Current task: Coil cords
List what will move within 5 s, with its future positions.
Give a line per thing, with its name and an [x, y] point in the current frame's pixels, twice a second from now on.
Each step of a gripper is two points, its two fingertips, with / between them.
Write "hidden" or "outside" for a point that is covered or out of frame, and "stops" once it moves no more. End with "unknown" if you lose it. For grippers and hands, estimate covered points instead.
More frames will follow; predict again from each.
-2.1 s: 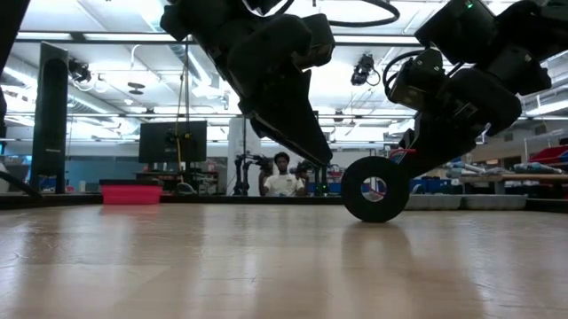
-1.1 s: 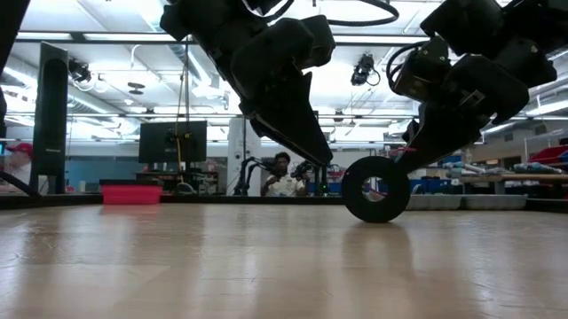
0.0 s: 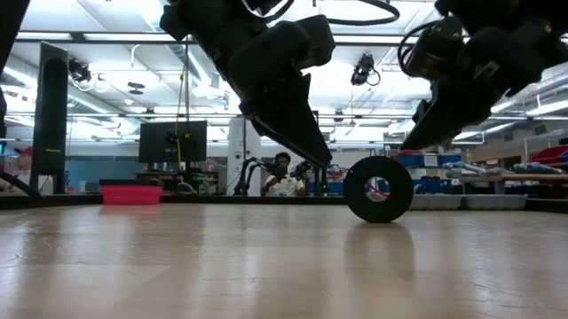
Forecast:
robot's left gripper: [324, 164]/[328, 161] [324, 99]/[325, 90] outside outside [210, 27]/[207, 14] [203, 58]/[207, 49] [202, 57]/[206, 48] [185, 62]/[188, 51] [176, 70]/[179, 59] [168, 62]/[169, 51] [159, 82]/[161, 73]
robot's right gripper: [404, 147]/[400, 151] [431, 100]/[425, 106] [493, 12]/[481, 23] outside [494, 10]/[482, 19] [470, 41]/[463, 48] [467, 45]/[460, 53] [461, 41]/[454, 49] [462, 38]/[455, 46] [464, 34]/[457, 42] [466, 67]/[459, 74]

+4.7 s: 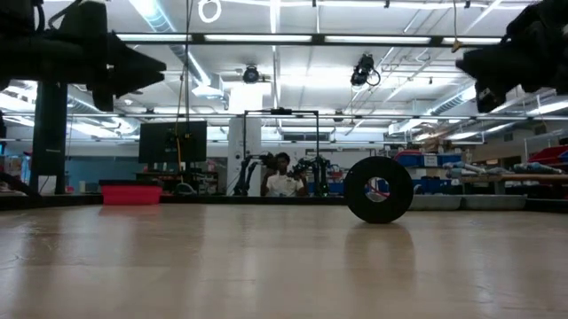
robot's left gripper: [165, 74]/[167, 64] [156, 79]/[157, 70] [149, 93]/[150, 86] stops
robot's right gripper: [463, 55]/[456, 62] [467, 67]/[459, 74] [465, 69]/[458, 75] [443, 87]/[439, 92] [439, 91]/[436, 95] [439, 89]/[437, 94] [439, 84]/[436, 89] stops

